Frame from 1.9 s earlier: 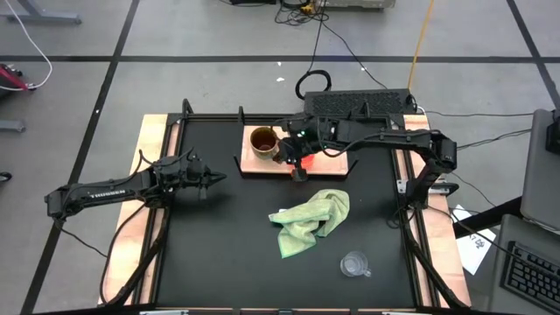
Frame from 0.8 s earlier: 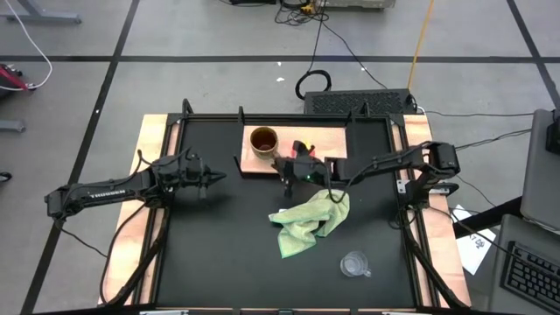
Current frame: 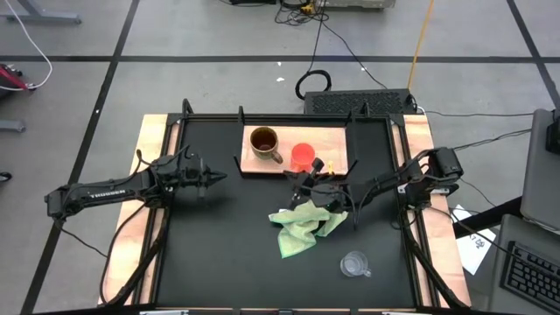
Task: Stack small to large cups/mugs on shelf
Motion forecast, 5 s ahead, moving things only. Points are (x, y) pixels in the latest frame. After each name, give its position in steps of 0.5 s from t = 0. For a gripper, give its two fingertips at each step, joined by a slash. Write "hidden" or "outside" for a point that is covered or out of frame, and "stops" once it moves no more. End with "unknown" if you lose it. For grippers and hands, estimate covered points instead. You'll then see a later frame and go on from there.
left gripper: (227, 177)/(227, 175) (228, 184)/(228, 182) (229, 181)/(229, 179) (236, 183)/(236, 181) (249, 170)/(249, 167) (261, 157)/(261, 154) (270, 148)/(270, 142) (261, 155)/(264, 141) (259, 159)/(263, 141) (258, 155)/(262, 141) (256, 149)/(261, 140)
right gripper: (283, 173)/(285, 171) (290, 177)/(291, 174) (329, 179)/(331, 177) (344, 179)/(345, 177) (343, 182)/(344, 180) (343, 185)/(343, 182) stops

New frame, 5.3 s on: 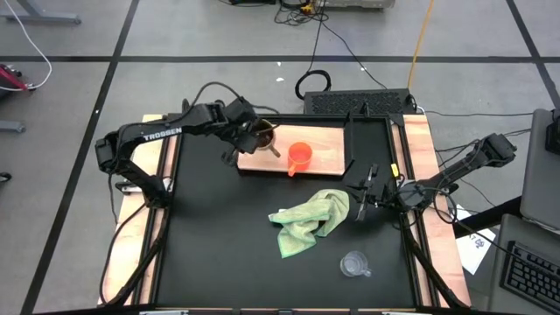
brown ceramic mug: (263, 136) (263, 142) (263, 145) stops
left gripper: (255, 147)/(261, 140) (251, 151)/(257, 144) (253, 153)/(259, 146) (256, 156)/(262, 148) (258, 157)/(264, 149) (261, 157)/(267, 148) (270, 159)/(275, 149) (280, 161)/(285, 153) stops

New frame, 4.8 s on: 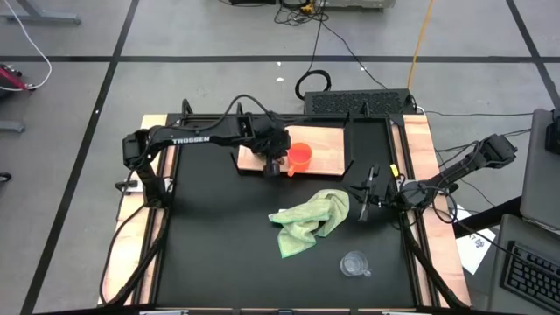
left gripper: (280, 162)/(284, 155) (279, 162)/(283, 155) (277, 162)/(282, 155) (276, 161)/(280, 154) (274, 162)/(278, 155) (271, 162)/(275, 155) (271, 157)/(275, 150) (271, 152)/(275, 145) (271, 156)/(274, 150) (283, 169)/(284, 166) (286, 172)/(287, 169)

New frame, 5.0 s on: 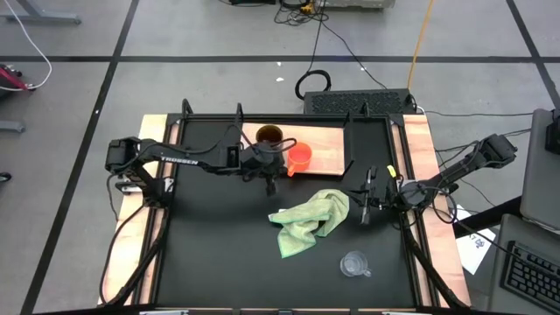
left gripper: (286, 172)/(287, 169) (286, 171)/(287, 167) (285, 168)/(286, 165) (285, 168)/(286, 164) (287, 170)/(288, 166) (289, 172)/(290, 168) (287, 162)/(288, 158) (274, 149)/(278, 145) (266, 145)/(274, 140) stops

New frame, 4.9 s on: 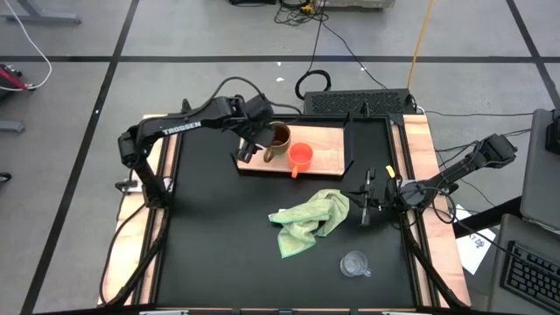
brown ceramic mug: (277, 140) (277, 140) (273, 137) (270, 134) (268, 139) (263, 146) stops
left gripper: (264, 148)/(275, 141) (267, 150)/(277, 141) (266, 148)/(273, 140) (265, 146)/(270, 139) (262, 151)/(267, 144) (256, 156)/(262, 149) stops

